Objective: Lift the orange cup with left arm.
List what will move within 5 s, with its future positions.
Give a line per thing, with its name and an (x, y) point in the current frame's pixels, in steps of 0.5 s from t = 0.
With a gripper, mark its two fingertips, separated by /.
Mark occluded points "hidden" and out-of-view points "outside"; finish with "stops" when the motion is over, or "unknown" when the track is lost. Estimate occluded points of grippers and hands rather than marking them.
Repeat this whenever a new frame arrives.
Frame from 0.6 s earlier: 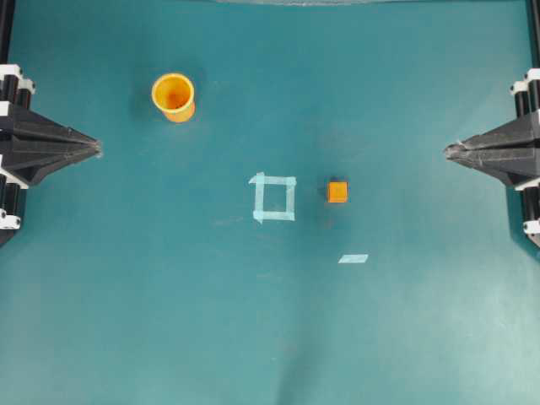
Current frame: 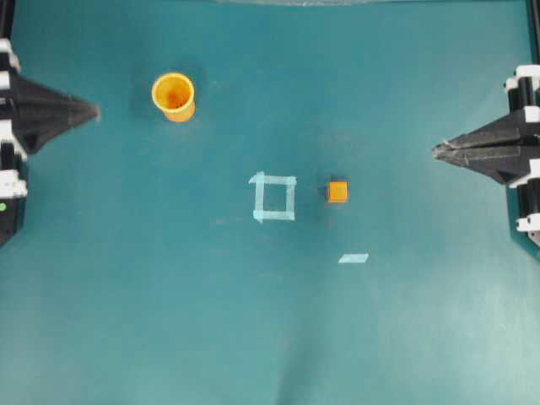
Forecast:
robot's left gripper: (98, 106)/(99, 113) (84, 51)/(102, 101) (113, 58)/(138, 94) (171, 53)/(200, 84) (150, 52)/(181, 81) (135, 68)/(166, 95) (143, 68)/(173, 95) (150, 70)/(174, 91) (162, 77)/(172, 86) (167, 80)/(173, 86) (172, 79)/(178, 85)
robot's right gripper: (437, 165)/(435, 143) (436, 166)/(434, 143) (430, 168)/(429, 146) (430, 169)/(428, 147) (429, 170)/(427, 149) (426, 171)/(425, 150) (423, 172)/(422, 151) stops

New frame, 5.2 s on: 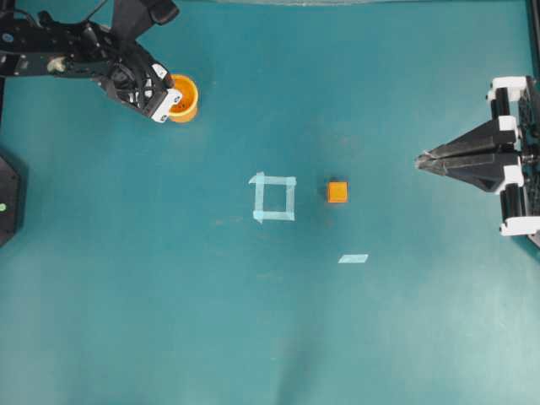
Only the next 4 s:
orange cup: (178, 98) (173, 93) (169, 85) (162, 76) (161, 68) (161, 62) stops
robot's left gripper: (171, 78)/(178, 85) (167, 71)/(173, 78) (161, 65)/(168, 72) (152, 57)/(159, 64) (151, 47)/(159, 54) (151, 42)/(158, 49) (151, 39)/(158, 46) stops

